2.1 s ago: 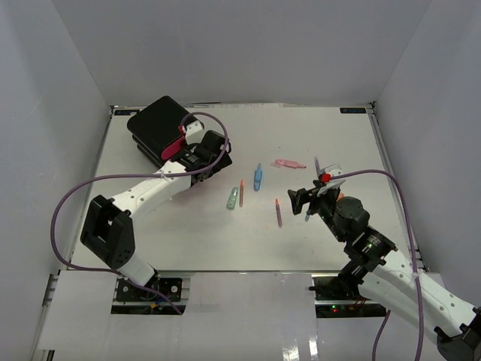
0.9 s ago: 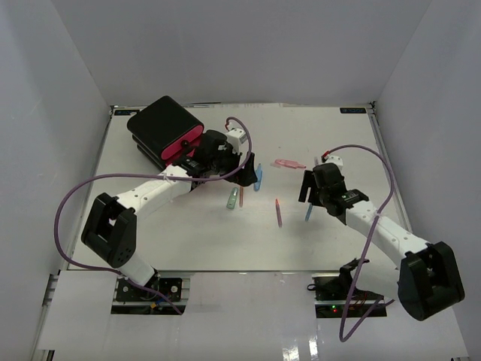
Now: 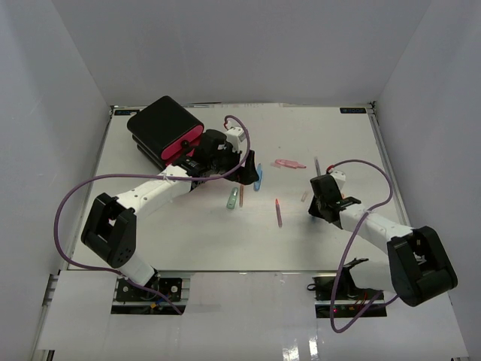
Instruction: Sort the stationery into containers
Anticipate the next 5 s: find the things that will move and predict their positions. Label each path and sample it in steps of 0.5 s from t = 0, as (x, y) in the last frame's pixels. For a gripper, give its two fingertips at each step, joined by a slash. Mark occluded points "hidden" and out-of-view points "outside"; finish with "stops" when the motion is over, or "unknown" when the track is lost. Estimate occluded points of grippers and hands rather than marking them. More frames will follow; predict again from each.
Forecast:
thin blue pen: hidden (301, 186) (292, 181) (292, 181) (263, 173) hidden hidden hidden hidden hidden hidden
robot's left gripper: (240, 171)/(258, 178) (265, 169)/(281, 169) (286, 171)/(301, 170) (295, 170)/(298, 170) (269, 164)/(272, 165) (204, 144)/(207, 145) (193, 140)/(204, 147) (193, 126)/(218, 135) (197, 136)/(221, 142) (196, 135)/(221, 142) (212, 141)/(233, 146)
robot's right gripper: (315, 208)/(316, 209) (301, 187)/(302, 187) (291, 179)/(292, 179) (290, 180)/(292, 180) (286, 185)/(303, 180) (289, 186)/(308, 181) (293, 186)/(314, 182) (310, 169)/(330, 171) (316, 171)/(330, 172) (320, 176)/(325, 176) (321, 172)/(323, 172)

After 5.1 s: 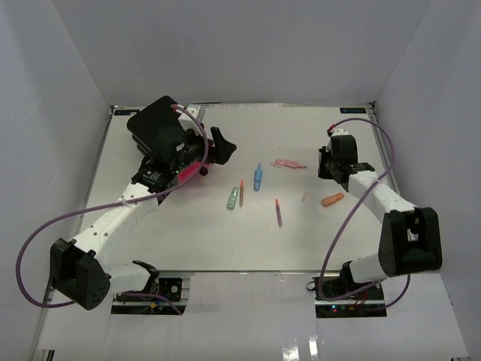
thin purple pen: (320, 163) (290, 174) (287, 177) (273, 173) (243, 162) hidden hidden (186, 160) hidden hidden hidden
robot's left gripper: (214, 141)/(236, 146) (265, 154)/(285, 155) (287, 163)/(296, 163) (288, 165)/(291, 165) (218, 138)/(222, 139) (194, 140)/(200, 143) (191, 127)/(212, 135) (182, 146)/(208, 148) (177, 139)/(203, 140) stops
robot's right gripper: (319, 171)/(321, 171) (292, 180)/(294, 180) (287, 183)/(289, 182) (282, 186)/(292, 182) (283, 196)/(302, 191) (284, 201)/(302, 195) (277, 195)/(297, 189) (246, 194)/(266, 188) (240, 196)/(251, 193) (241, 199)/(250, 197) (240, 199)/(249, 198)

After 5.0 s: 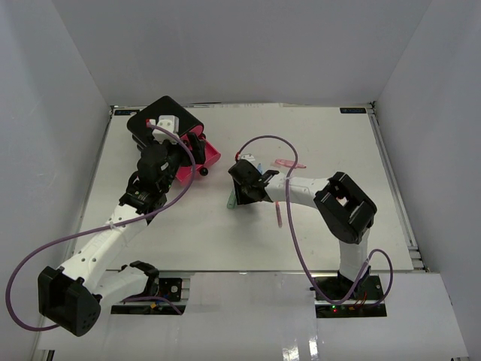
thin orange pen: hidden hidden (253, 175) (253, 170) (253, 163) (252, 159) (246, 158) (230, 154) (224, 160) (224, 165) (224, 165)
robot's left gripper: (178, 139)/(203, 140) (180, 140)/(206, 141) (202, 149)/(223, 150) (239, 158)/(254, 162) (255, 158)/(267, 161) (261, 161)/(264, 162) (260, 162)/(262, 163) (237, 155)/(239, 156) (229, 168)/(232, 170) stops
robot's right gripper: (240, 199)/(248, 198) (247, 200)/(250, 199) (258, 199)/(260, 199) (252, 172)/(254, 172) (253, 170)/(254, 169) (254, 172)/(255, 171) (251, 179)/(264, 173) (278, 186)/(301, 184) (303, 185)/(319, 189) (304, 194)/(314, 197) (304, 195)/(311, 197)

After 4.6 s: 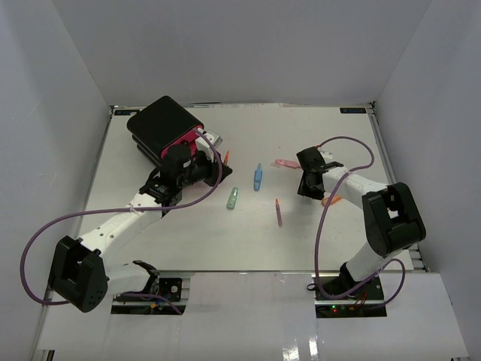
small translucent pen cap: (304, 196) hidden hidden hidden hidden hidden hidden hidden hidden (319, 190) hidden
robot's right gripper: (304, 194)/(313, 197) (304, 195)/(311, 197) (300, 196)/(306, 197) (292, 196)/(299, 197) (287, 191)/(294, 192) (283, 178)/(291, 176) (289, 179)/(294, 174) (289, 183)/(294, 178) (294, 183)/(298, 178) (313, 176)/(321, 174) (319, 192)/(326, 193)

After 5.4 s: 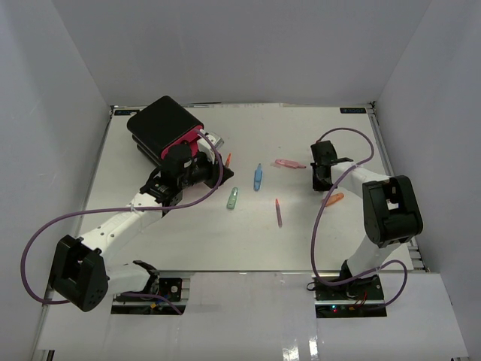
robot's right gripper: (320, 189)/(322, 189) (291, 197)/(292, 196) (292, 197)/(296, 191) (296, 193)/(301, 187) (291, 186)/(296, 181) (291, 171)/(298, 167) (277, 172)/(285, 174) (272, 170)/(279, 173) (275, 169)/(282, 172) (276, 172)/(283, 175) (278, 175)/(281, 176)

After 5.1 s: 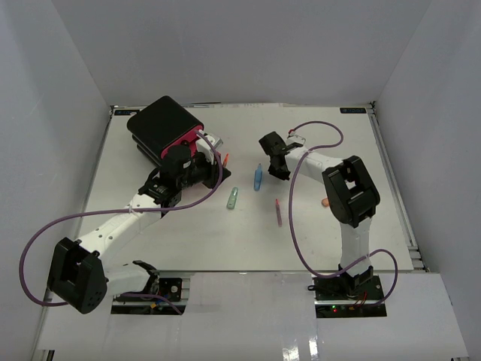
thin orange pen: (223, 168) (228, 172) (250, 174) (250, 178) (248, 181) (246, 184) (244, 185) (243, 185) (241, 184) (245, 181) (247, 179)
small translucent pen cap: hidden hidden (267, 135) (260, 142) (254, 152) (247, 161) (245, 165) (243, 167) (242, 169) (244, 168) (248, 168)
robot's left gripper: (228, 170)/(231, 172) (235, 175)/(237, 177) (261, 178)/(262, 181) (257, 188)/(257, 191) (256, 187)/(257, 190) (255, 187)/(256, 190) (255, 187)/(256, 190) (253, 186)/(254, 190) (253, 186)/(253, 189) (256, 182)/(256, 185) (258, 180)/(258, 183)
robot's right gripper: (279, 175)/(281, 176) (278, 160)/(281, 160) (267, 125)/(269, 123) (253, 138)/(254, 136) (245, 149)/(245, 147) (244, 155)/(245, 153) (244, 157)/(245, 155) (243, 160)/(243, 158) (240, 162)/(241, 160) (242, 160)/(243, 158) (247, 161)/(248, 159)

